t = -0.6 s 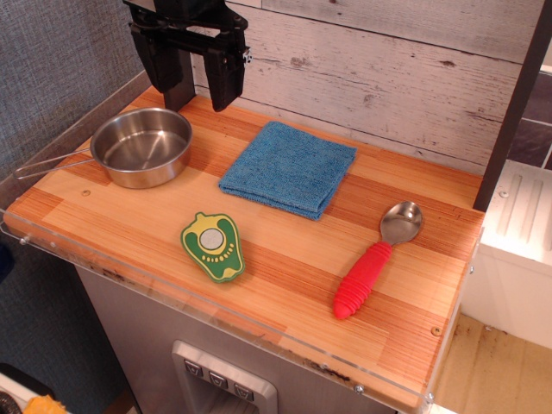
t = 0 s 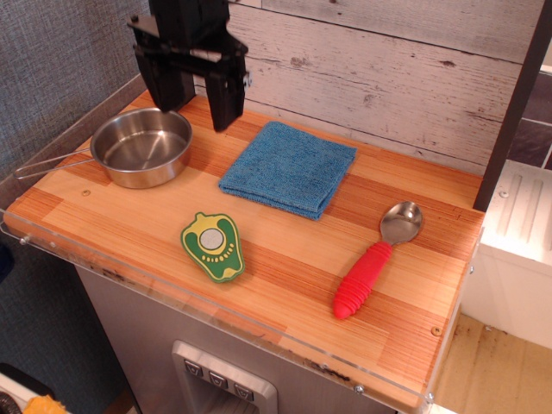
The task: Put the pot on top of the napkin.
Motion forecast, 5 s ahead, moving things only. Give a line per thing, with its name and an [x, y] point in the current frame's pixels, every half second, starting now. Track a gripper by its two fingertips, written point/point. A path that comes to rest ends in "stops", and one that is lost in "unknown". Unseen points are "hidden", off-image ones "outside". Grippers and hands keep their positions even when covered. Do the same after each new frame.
steel pot with wire handle: [140, 148] [140, 148] [140, 148] [142, 147] [147, 144] [169, 139] [263, 129] [295, 136] [281, 139] [277, 144] [279, 148]
black robot gripper: [168, 110]/[221, 130] [161, 132]/[210, 152] [154, 154]/[200, 173] [157, 162]/[191, 177] [166, 161]/[182, 170] [194, 147]/[202, 153] [291, 143]/[298, 149] [320, 155]/[326, 161] [304, 157]/[311, 162] [299, 160]/[306, 166] [303, 168]/[309, 173]

